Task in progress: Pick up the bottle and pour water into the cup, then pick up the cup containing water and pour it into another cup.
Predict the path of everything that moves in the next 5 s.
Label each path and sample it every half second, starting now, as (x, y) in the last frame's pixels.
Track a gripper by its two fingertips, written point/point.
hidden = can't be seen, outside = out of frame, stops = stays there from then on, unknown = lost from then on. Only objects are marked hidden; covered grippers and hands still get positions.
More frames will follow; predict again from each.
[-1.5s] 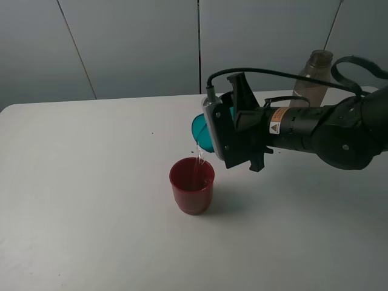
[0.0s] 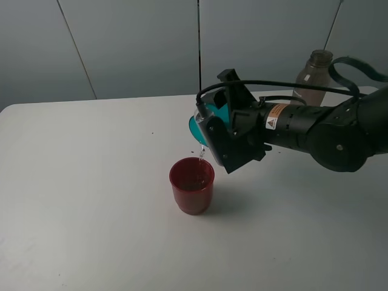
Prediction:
teal translucent cup: (212, 124) (207, 125) (205, 125) (203, 89) (205, 62) (216, 73) (214, 103) (215, 113) (217, 121) stops
black robot gripper: (218, 139)/(209, 106) (214, 139)/(204, 108) (213, 139)/(202, 108) (200, 109)/(209, 79) (191, 84)/(217, 59) (197, 84)/(225, 75) (197, 109)/(224, 103) (198, 120)/(224, 113) (196, 125)/(223, 116) (197, 107)/(220, 101) (219, 100)/(237, 95)

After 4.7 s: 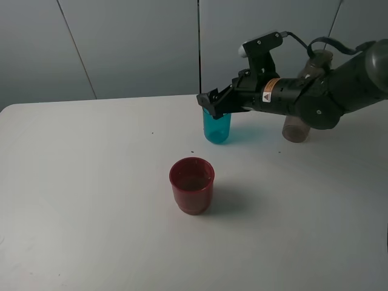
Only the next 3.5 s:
black robot gripper: (199, 99)/(221, 95) (233, 100)/(249, 95) outside outside outside outside outside outside

